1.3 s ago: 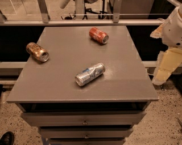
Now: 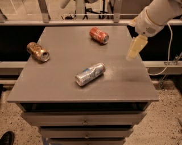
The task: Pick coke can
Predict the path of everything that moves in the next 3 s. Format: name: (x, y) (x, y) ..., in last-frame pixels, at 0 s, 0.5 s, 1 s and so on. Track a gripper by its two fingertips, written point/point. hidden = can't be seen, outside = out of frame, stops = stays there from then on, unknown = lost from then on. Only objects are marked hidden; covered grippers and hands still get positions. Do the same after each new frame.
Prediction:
red coke can: (99, 35) (99, 35) (99, 35) (99, 35) (99, 34) (100, 31) (101, 29)
robot gripper: (129, 59)/(129, 24) (117, 48)/(120, 18) (105, 43)/(113, 16) (98, 44)/(106, 27) (96, 42)/(104, 29) (98, 39)/(103, 27) (99, 35)/(102, 25)

